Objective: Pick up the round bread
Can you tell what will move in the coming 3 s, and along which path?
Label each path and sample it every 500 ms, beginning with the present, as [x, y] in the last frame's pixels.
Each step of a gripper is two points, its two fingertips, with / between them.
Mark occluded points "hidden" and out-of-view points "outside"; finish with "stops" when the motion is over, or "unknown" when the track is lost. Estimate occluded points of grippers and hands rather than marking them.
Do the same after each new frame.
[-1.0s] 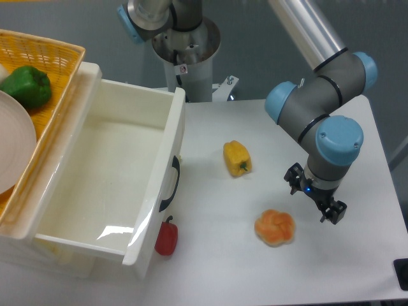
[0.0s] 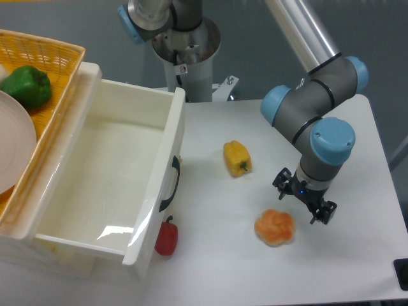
round orange bread: [275, 228] [275, 228] [275, 228] [275, 228] [274, 229] [280, 232] [297, 226]
gripper: [313, 219]/[284, 197] [307, 220]/[277, 200] [296, 214]/[269, 195] [295, 219]/[267, 200] [286, 219]/[275, 212] [289, 218]/[289, 218] [310, 211]/[310, 211]

